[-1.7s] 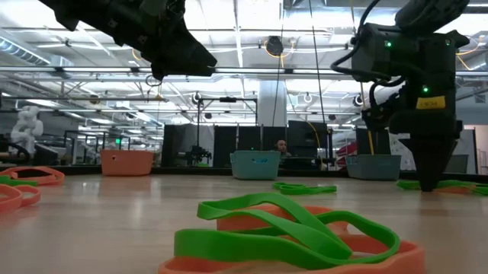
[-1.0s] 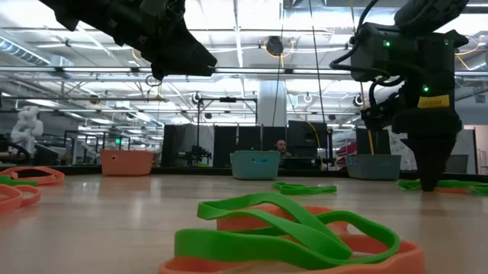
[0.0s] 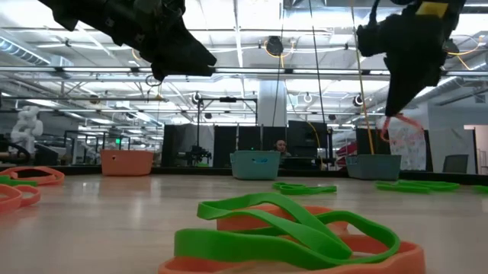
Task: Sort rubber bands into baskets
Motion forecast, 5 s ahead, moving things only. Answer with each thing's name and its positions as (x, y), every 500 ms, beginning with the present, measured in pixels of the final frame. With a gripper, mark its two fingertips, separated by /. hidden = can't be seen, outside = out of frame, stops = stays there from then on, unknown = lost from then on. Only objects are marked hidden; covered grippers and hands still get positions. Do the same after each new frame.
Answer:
orange rubber band: (403, 131) (346, 91) (289, 51) (291, 41) (248, 71) (206, 101) (141, 127) (135, 146) hidden hidden hidden
robot's left gripper: (213, 72)/(215, 62) (261, 26)/(256, 8) (291, 27)/(284, 5) (290, 35)/(284, 18) (287, 30)/(287, 30) (223, 96)/(223, 96) (149, 126)/(149, 126) (135, 149)/(136, 150) (127, 147)/(134, 152) (117, 146)/(124, 153) (141, 138)/(148, 137)
robot's right gripper: (389, 115)/(389, 115) (318, 10)/(318, 10) (289, 17)/(289, 17) (288, 14)/(288, 14) (286, 30)/(285, 38) (309, 83)/(309, 92) (311, 86)/(310, 94) (314, 84)/(312, 92) (314, 84)/(313, 93) (313, 83)/(312, 92) (351, 39)/(338, 63)

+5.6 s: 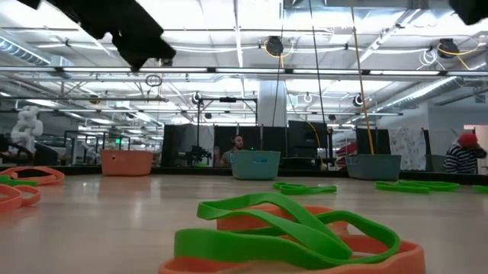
orange rubber band: hidden hidden hidden hidden hidden hidden hidden hidden (227, 28) (133, 103) (114, 145)
robot's left gripper: (174, 56)/(161, 35) (209, 69)/(195, 50) (213, 70)/(199, 51) (228, 39)/(213, 11) outside outside outside outside (233, 45)/(233, 45) (136, 107)/(136, 107) (114, 142)/(114, 142)
robot's right gripper: outside outside outside outside outside outside outside outside outside outside (329, 20)/(319, 31)

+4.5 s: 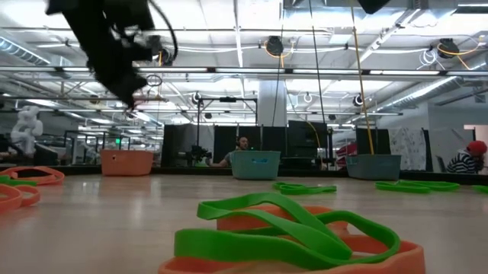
orange rubber band: (133, 103) (114, 145) hidden hidden hidden hidden hidden hidden hidden hidden hidden
orange rubber band: (14, 196) (14, 196) (14, 196) (14, 196) (14, 196) (14, 196) (14, 196) (13, 197) (13, 197) (13, 194) (15, 173)
robot's left gripper: (136, 107)/(136, 107) (114, 142)/(114, 142) (128, 147)/(129, 147) (125, 145)/(129, 148) (131, 128)/(136, 130) (126, 96)/(122, 89) (50, 119)/(16, 104) outside outside outside (46, 98)/(46, 98)
robot's right gripper: outside (329, 20)/(319, 31) (332, 37)/(322, 46) (332, 37)/(322, 46) (331, 35)/(321, 44) (329, 23)/(318, 35) stops

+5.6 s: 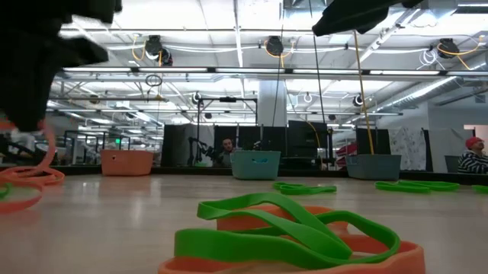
orange rubber band: (18, 148) (39, 144) (45, 99) (38, 67) (128, 94) (137, 112) (129, 141) (127, 150) hidden hidden hidden
orange rubber band: (11, 195) (19, 187) (31, 177) hidden hidden hidden hidden hidden hidden hidden hidden
robot's left gripper: (35, 131)/(34, 131) (41, 147)/(41, 147) (62, 92)/(61, 92) (11, 74)/(11, 74) (148, 95)/(148, 95) (137, 112)/(137, 112) (132, 137)/(132, 137) (125, 145)/(127, 147) (123, 142)/(130, 147) (96, 138)/(101, 138) (98, 105)/(97, 102)
robot's right gripper: (326, 21)/(315, 33) (324, 21)/(314, 33) (324, 21)/(314, 33) (324, 21)/(314, 33) (303, 30)/(297, 39) (253, 67)/(253, 68) (257, 82)/(257, 82) stops

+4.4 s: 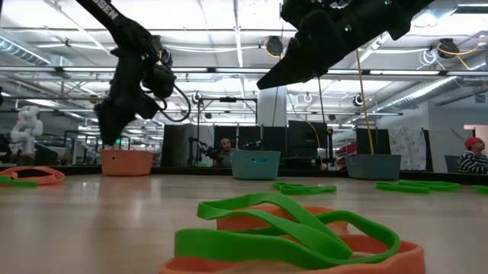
orange rubber band: (32, 175) (32, 175) (32, 175) (32, 175) (32, 175) (38, 161) (81, 145) (112, 140) (123, 142) (125, 147) hidden
robot's left gripper: (105, 145)/(111, 146) (103, 108)/(103, 105) (49, 139)/(40, 141) (34, 168)/(22, 172) (35, 172)/(28, 175) (33, 163)/(33, 163) (75, 126)/(75, 126) (117, 128)/(117, 128) (124, 132)/(124, 132) (127, 140)/(127, 140) (125, 141)/(128, 143)
robot's right gripper: (259, 86)/(259, 86) (259, 85)/(259, 85) (259, 84)/(259, 84) (259, 84)/(259, 84) (259, 84)/(259, 84) (259, 84)/(259, 84) (259, 85)/(259, 85) (256, 75)/(256, 75) (258, 80)/(258, 80) stops

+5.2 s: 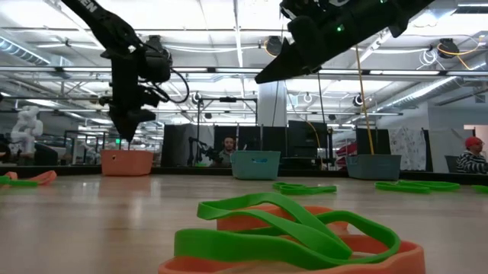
orange rubber band: (281, 220) (281, 220) (281, 220) (281, 220) (281, 220) (281, 220) (283, 220) (280, 124) (214, 103) (147, 106) (130, 130)
robot's left gripper: (124, 139)/(129, 142) (167, 91)/(170, 89) (205, 47)/(200, 38) (279, 132)/(272, 123) (316, 193)/(316, 193) (298, 208)/(296, 213) (301, 215)/(302, 217) (307, 110)/(307, 110) (222, 85)/(222, 85) (155, 103)/(155, 103) (123, 121)/(123, 121)
robot's right gripper: (257, 80)/(257, 80) (289, 63)/(289, 63) (351, 37)/(351, 37) (381, 63)/(381, 63) (392, 50)/(392, 50) (391, 50)/(391, 50) (391, 49)/(391, 49) (389, 53)/(389, 53) (350, 55)/(350, 55) (269, 54)/(269, 54) (254, 69)/(254, 69)

